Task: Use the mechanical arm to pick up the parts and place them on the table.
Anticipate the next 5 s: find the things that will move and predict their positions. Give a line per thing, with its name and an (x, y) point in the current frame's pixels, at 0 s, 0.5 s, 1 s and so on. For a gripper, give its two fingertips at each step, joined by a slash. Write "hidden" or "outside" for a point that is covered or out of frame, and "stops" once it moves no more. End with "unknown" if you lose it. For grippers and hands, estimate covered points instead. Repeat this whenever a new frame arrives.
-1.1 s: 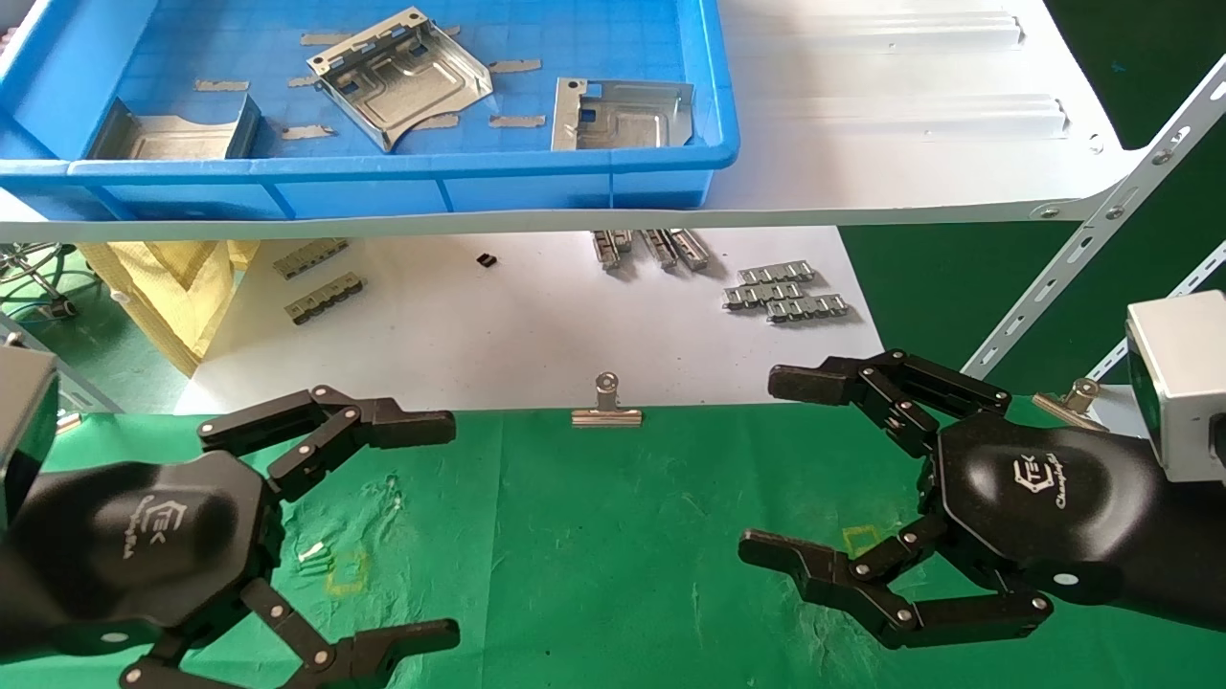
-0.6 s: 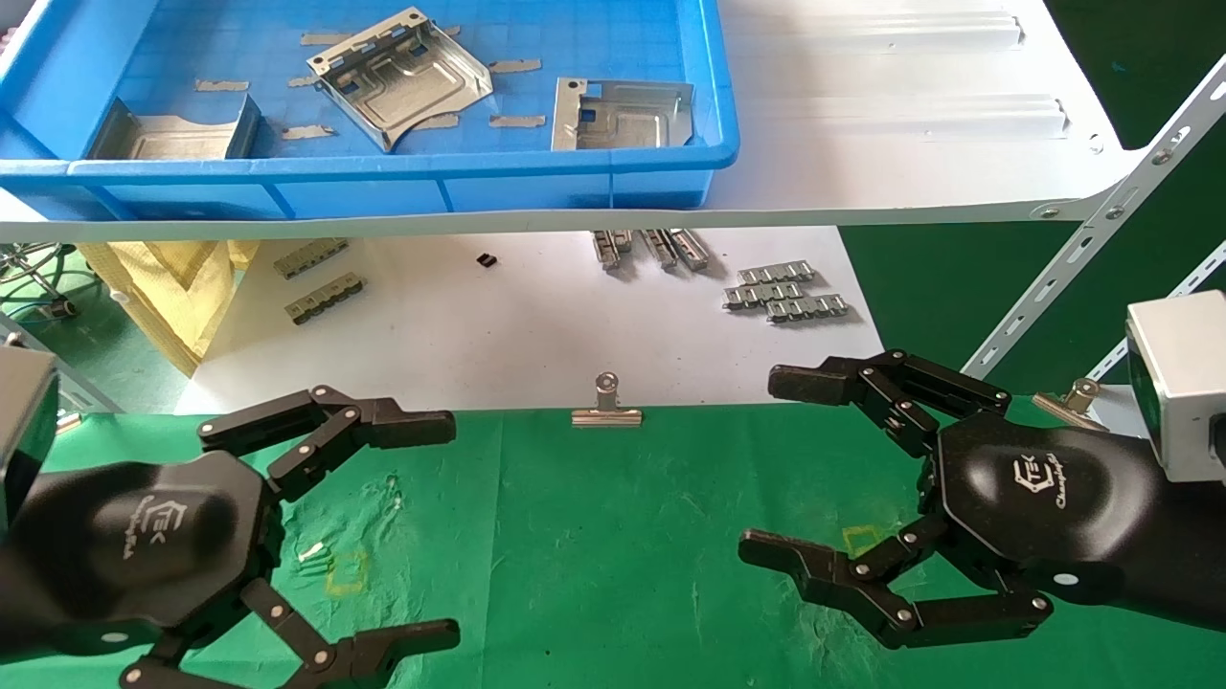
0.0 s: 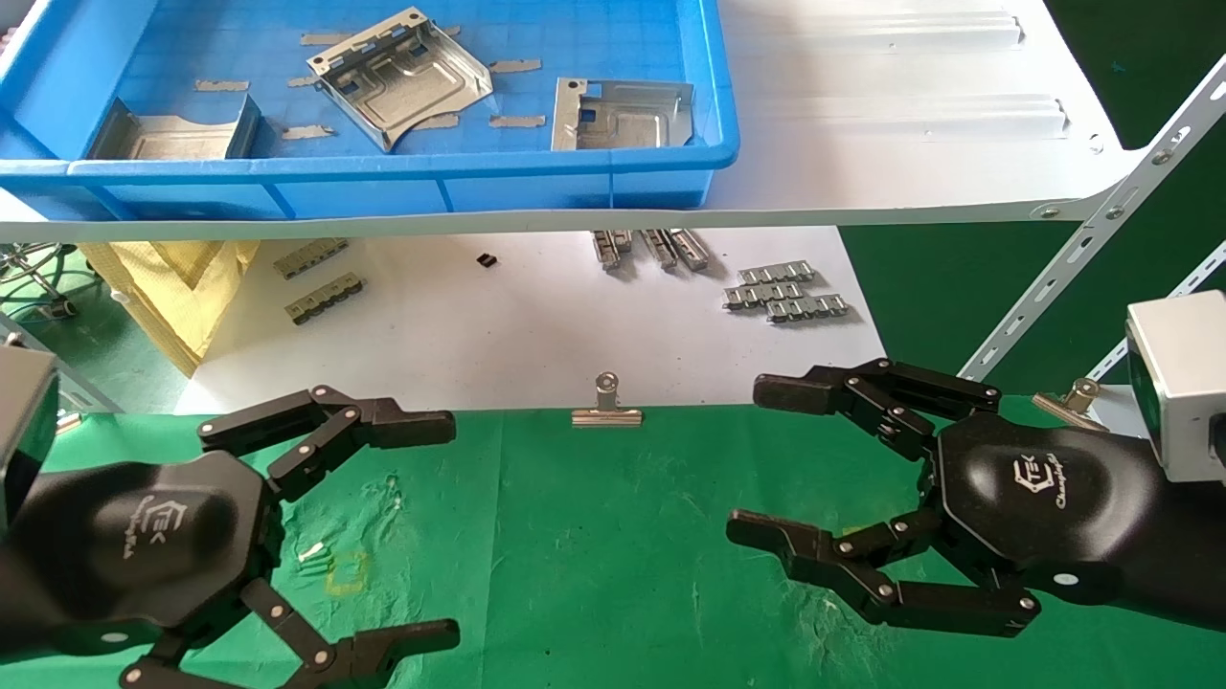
silver stamped metal bracket: (400, 78) (400, 78) (400, 78) (400, 78) (400, 78) (400, 78) (399, 50) (426, 51) (448, 204) (370, 500) (318, 570)
robot's left gripper: (453, 607)/(448, 436) (453, 607)/(448, 436) (451, 485)/(433, 340) (429, 57)/outside (399, 42)/outside (390, 58)/(341, 20) (364, 26)/(341, 9) outside (419, 98)/(415, 79) (346, 451)/(348, 436) (327, 504)/(329, 490)
robot's right gripper: (744, 521)/(759, 381) (729, 483)/(739, 405) (726, 453)/(729, 430) (726, 445)/(727, 437) (726, 445)/(727, 437) (726, 445)/(727, 437) (726, 445)/(727, 437) (726, 450)/(728, 433) (728, 477)/(737, 410) (741, 517)/(756, 384) (752, 535)/(768, 373)

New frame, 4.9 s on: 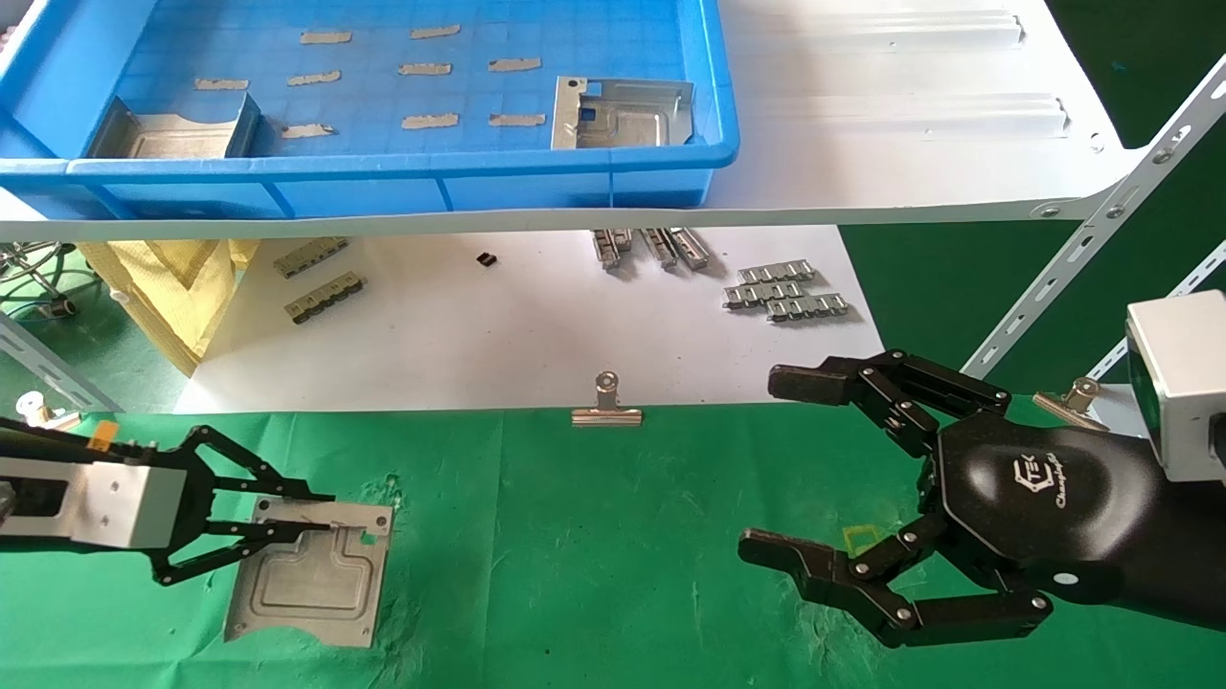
silver stamped metal bracket: (312, 570) (334, 568) stops
robot's left gripper: (323, 502)/(325, 488) (335, 487)/(337, 467) (347, 386)/(332, 340) (349, 392)/(322, 317) (381, 415)/(354, 322) (410, 446)/(388, 339) (433, 506)/(419, 375) (452, 605)/(448, 435) (454, 619)/(451, 444) (453, 611)/(449, 439) (453, 609)/(449, 438)

